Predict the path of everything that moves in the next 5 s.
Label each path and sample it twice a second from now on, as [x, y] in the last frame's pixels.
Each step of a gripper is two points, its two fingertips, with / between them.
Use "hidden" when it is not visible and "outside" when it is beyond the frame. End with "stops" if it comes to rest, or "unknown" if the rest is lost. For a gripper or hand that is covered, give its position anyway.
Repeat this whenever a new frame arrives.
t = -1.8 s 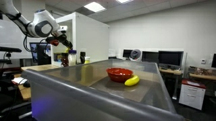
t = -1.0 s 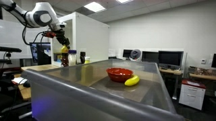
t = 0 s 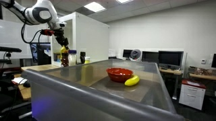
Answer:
yellow mustard bottle: [64, 55] [64, 55] [64, 55] [64, 55] [64, 55] [64, 54] [64, 53] [63, 52] [63, 51] [61, 52] [58, 54]
gripper: [67, 49]/[64, 48] [67, 49]/[64, 48] [68, 48]/[62, 47] [68, 49]/[63, 48] [67, 49]/[64, 49] [67, 49]/[64, 49] [66, 49]/[63, 48] [67, 43]/[65, 42] [66, 43]/[65, 42] [63, 46]/[64, 45] [59, 49]/[61, 48]

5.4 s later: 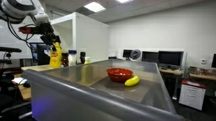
gripper: [56, 50]/[60, 50] [52, 52]/[58, 51] [52, 52]/[59, 52] [52, 56]/[59, 54] [52, 55]/[61, 53] [53, 53]/[63, 50] [58, 52]/[64, 49] [56, 54]/[62, 51] [57, 48]/[59, 48] [62, 45]/[58, 45] [63, 46]/[56, 46]

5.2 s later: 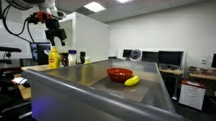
gripper: [63, 46]/[54, 46] [59, 45]/[48, 45] [54, 47]/[45, 44] [54, 47]/[46, 44] [55, 47]/[46, 44] [54, 47]/[46, 45] [54, 47]/[46, 45] [54, 47]/[46, 45] [55, 46]/[46, 44] [55, 49]/[46, 46] [57, 51]/[50, 48]

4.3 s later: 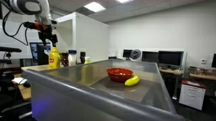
gripper: [54, 48]/[46, 46] [56, 50]/[48, 47] [59, 52]/[53, 48] [57, 52]/[52, 48] [55, 53]/[51, 49] [55, 53]/[52, 49] [56, 54]/[52, 50] [56, 55]/[51, 51] [55, 54]/[51, 52] [55, 53]/[55, 53] [57, 53]/[54, 51]

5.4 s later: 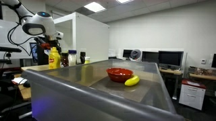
blue and yellow rectangular can: [58, 57] [58, 57] [58, 57] [58, 57] [57, 57] [56, 56] [53, 56] [51, 58] [50, 59] [49, 59] [47, 60]
gripper: [59, 54]/[55, 51] [60, 55]/[56, 50] [60, 56]/[58, 53] [60, 54]/[60, 53] [58, 53]/[58, 53] [54, 53]/[54, 53] [50, 52]/[50, 51] [50, 53]/[50, 53] [52, 55]/[52, 55] [52, 56]/[52, 56] [50, 55]/[50, 55]

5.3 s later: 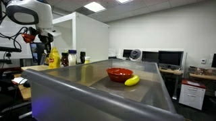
blue and yellow rectangular can: [46, 60] [45, 60] [44, 60] [44, 60] [48, 60] [50, 61] [50, 62] [50, 63] stops
gripper: [49, 56]/[49, 56] [49, 57]/[49, 57] [47, 56]/[47, 56] [46, 56]/[46, 56] [51, 55]/[51, 55] [53, 55]/[53, 55] [53, 57]/[53, 57] [52, 58]/[52, 58] [52, 59]/[52, 57] [51, 59]/[50, 55] [50, 53]/[46, 49]

